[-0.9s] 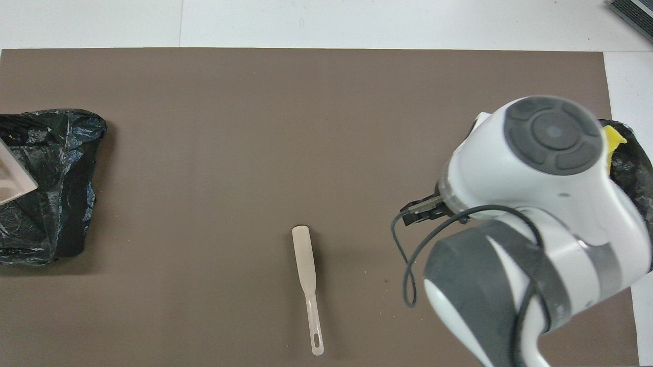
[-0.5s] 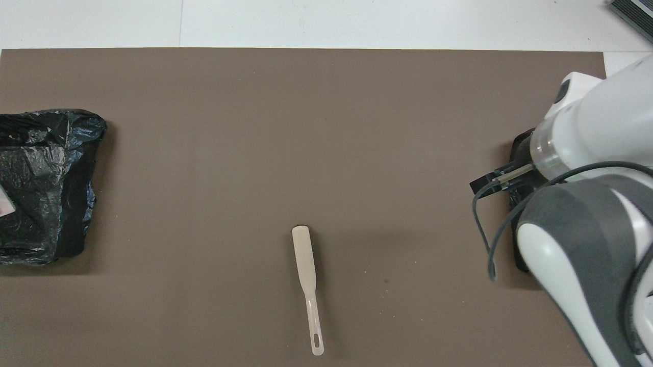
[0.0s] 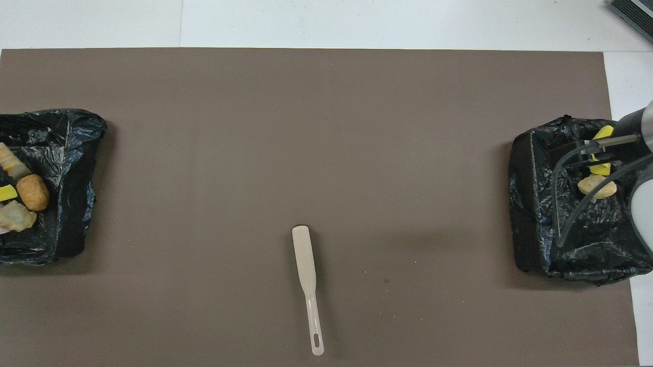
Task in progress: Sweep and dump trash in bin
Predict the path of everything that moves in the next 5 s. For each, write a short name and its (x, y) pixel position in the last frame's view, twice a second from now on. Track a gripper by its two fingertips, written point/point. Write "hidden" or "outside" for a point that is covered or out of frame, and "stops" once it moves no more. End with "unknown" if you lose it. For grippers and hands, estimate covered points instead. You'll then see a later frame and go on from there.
beige plastic dustpan: hidden hidden hidden (20, 104) (137, 104) (251, 118) (311, 130) (309, 135) (305, 140) stops
striped bread piece: (10, 161) (31, 142) (32, 142) (32, 142) hidden hidden (32, 142) stops
robot's left gripper: outside outside outside outside (78, 145)/(61, 134) (235, 161)/(219, 157) (311, 165)/(296, 165) (311, 175)/(297, 176) (312, 184)/(299, 186) (313, 186)/(299, 188) (313, 172)/(277, 184)
robot's right gripper: (613, 155)/(556, 161) (645, 167)/(583, 169) outside/(593, 188) outside/(596, 193) stops

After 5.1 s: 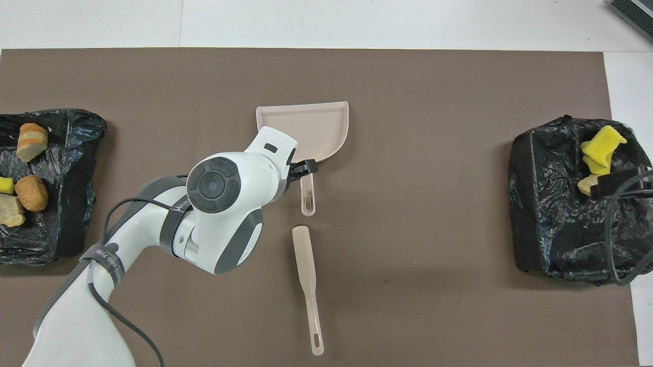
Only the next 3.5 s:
robot's left gripper: (308, 168)/(272, 180) (234, 155)/(193, 164) (156, 168)/(111, 167) (90, 169)/(37, 167) (61, 190)/(2, 185) (61, 189)/(2, 185) (53, 180)/outside (44, 181)/outside

